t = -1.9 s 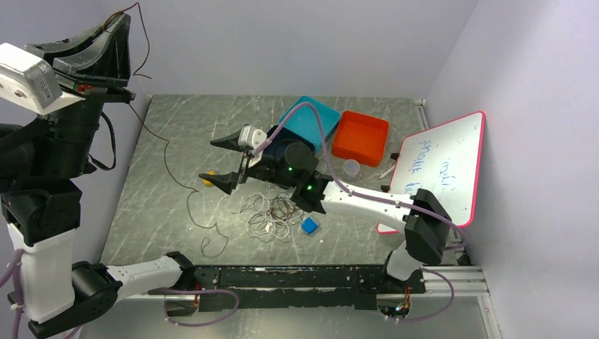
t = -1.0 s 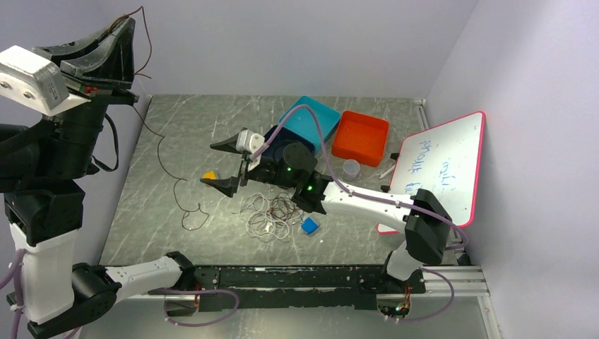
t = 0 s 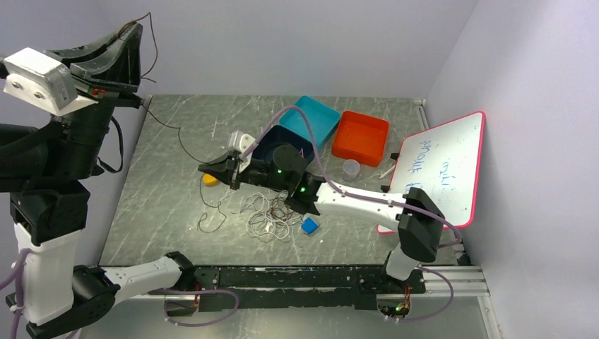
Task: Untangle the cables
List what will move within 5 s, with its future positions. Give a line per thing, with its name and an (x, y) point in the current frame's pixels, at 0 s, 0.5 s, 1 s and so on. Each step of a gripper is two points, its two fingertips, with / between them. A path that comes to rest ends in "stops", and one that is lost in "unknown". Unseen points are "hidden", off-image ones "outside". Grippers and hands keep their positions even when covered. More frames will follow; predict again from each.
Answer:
brown cable: (178, 137) (249, 117) (320, 105) (334, 107) (354, 123) (350, 137) (354, 120) (359, 113) (360, 138) stops
robot's left gripper: (143, 21)/(143, 21) (207, 96)/(221, 102) (233, 123)/(255, 130) (252, 144)/(271, 152) (255, 152)/(273, 158) (258, 155)/(275, 162) (258, 155)/(274, 162) (258, 156)/(274, 163) (258, 160)/(274, 166) (258, 163)/(274, 169) (258, 169)/(273, 174)
robot's right gripper: (199, 166)/(199, 166) (255, 93)/(255, 93) (329, 68)/(329, 68) (357, 74)/(357, 74) (363, 80)/(363, 80) (367, 101)/(367, 101) (370, 78)/(370, 78) (378, 80)/(378, 80) (367, 107)/(367, 107) (368, 122)/(375, 123) (358, 118)/(378, 120)

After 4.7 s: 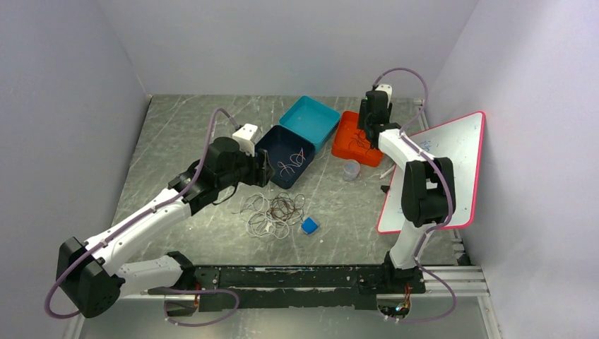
robot's left gripper: (258, 165)/(274, 171) (257, 170)/(273, 175) (257, 174)/(273, 179) (257, 175)/(273, 180) (258, 176)/(273, 181) (259, 177)/(274, 182) (259, 177)/(274, 182) (259, 177)/(274, 182) (258, 176)/(273, 181) (258, 177)/(273, 181) (257, 181)/(272, 186)
robot's right gripper: (365, 121)/(378, 123) (355, 116)/(375, 117) (385, 135)/(402, 140) (394, 139)/(407, 144) (389, 144)/(403, 146) (389, 144)/(395, 145) (396, 133)/(396, 133) (378, 127)/(378, 127) (366, 133)/(371, 133) (371, 114)/(388, 114) (363, 127)/(379, 129)

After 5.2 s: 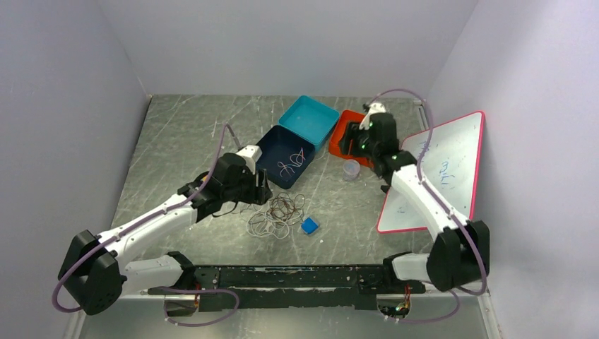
brown cable: (282, 209) (282, 209) (282, 209) (284, 208) (292, 189) (305, 150) (339, 100) (356, 101) (359, 110) (368, 122) (364, 130)
white cable: (270, 219) (270, 219) (270, 219) (270, 219) (270, 219) (269, 220) (269, 220) (268, 221) (263, 224) (261, 225) (259, 227)
robot's left gripper: (257, 191)/(271, 194) (264, 198)/(277, 201) (268, 201)/(280, 204) (270, 206)/(279, 208) (272, 208)/(279, 210) (273, 208)/(278, 209) (273, 208)/(278, 209) (274, 209)/(275, 209) (271, 213)/(271, 213) stops
robot's right gripper: (340, 143)/(354, 144) (309, 189)/(321, 190) (300, 198)/(309, 198) (298, 196)/(298, 196) (300, 165)/(300, 165) (324, 122)/(324, 122) (367, 86)/(367, 86) (376, 77)/(376, 77) (385, 79)/(385, 79) (387, 86)/(387, 86) (372, 104)/(372, 104)

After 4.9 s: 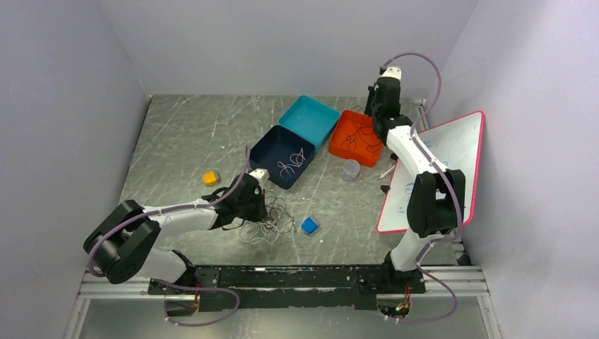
black cable: (275, 216) (275, 216) (275, 216) (275, 216) (275, 216) (275, 216) (275, 216) (275, 216) (275, 216) (277, 213) (282, 206)
robot's right gripper: (373, 103)/(373, 103) (364, 121)/(364, 121) (375, 133)/(375, 133) (365, 136)/(365, 136) (363, 117)/(374, 118) (364, 118)/(377, 119) (327, 164)/(338, 162) (295, 202)/(304, 198) (279, 205)/(287, 200) (280, 202)/(281, 202) (291, 182)/(291, 182)

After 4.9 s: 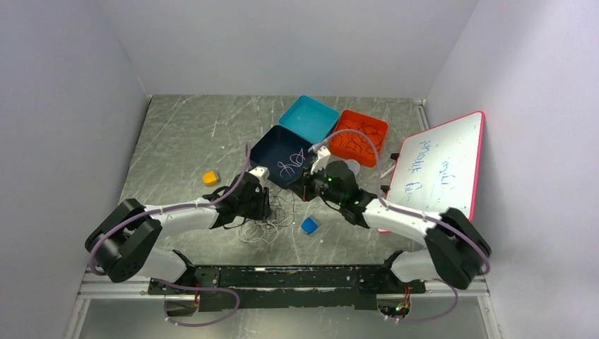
black cable: (280, 208) (295, 188) (308, 159) (349, 121) (425, 87) (414, 102) (355, 121) (340, 115) (330, 104) (329, 104) (335, 113)
robot's left gripper: (265, 211)/(271, 213) (269, 210)/(274, 211) (269, 210)/(274, 211) (270, 209)/(275, 210) (270, 209)/(275, 210) (270, 212)/(270, 212) (262, 207)/(268, 208) (257, 202)/(268, 205) (256, 165)/(273, 172) (287, 116)/(303, 132) (322, 120)/(331, 136)
robot's right gripper: (289, 185)/(289, 185) (306, 159)/(306, 159) (327, 127)/(327, 127) (378, 87)/(378, 87) (454, 55)/(454, 55) (457, 51)/(457, 51) (407, 41)/(407, 41) (353, 23)/(353, 23) (359, 17)/(359, 17) (359, 24)/(359, 24) (374, 30)/(374, 30)

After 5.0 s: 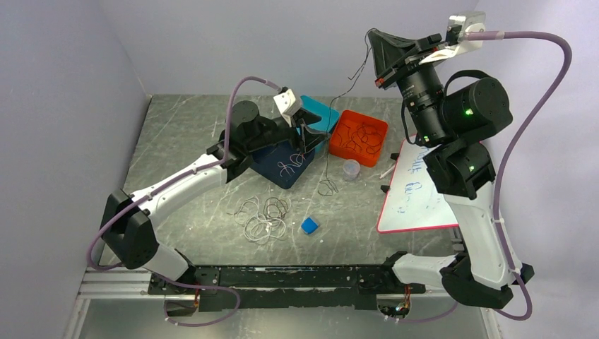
black cable: (335, 114) (341, 110) (332, 118) (327, 126) (315, 123) (311, 124) (316, 138) (322, 145) (321, 145) (315, 131) (316, 117)
robot's left gripper: (323, 121)/(331, 137) (316, 126)/(325, 145) (327, 131)/(331, 141) (326, 131)/(326, 131) (315, 106)/(315, 106) (309, 102)/(309, 102) (306, 110)/(306, 110) (306, 121)/(306, 121) (307, 126)/(307, 126) (288, 124)/(301, 147) (270, 168)/(289, 183)
robot's right gripper: (373, 31)/(373, 31) (373, 36)/(373, 36) (368, 39)/(368, 39) (381, 81)/(382, 81) (377, 123)/(398, 122) (335, 136)/(353, 125) (323, 125)/(337, 115) (306, 131)/(318, 122) (310, 126)/(312, 125) (321, 113)/(321, 113) (329, 88)/(329, 88)

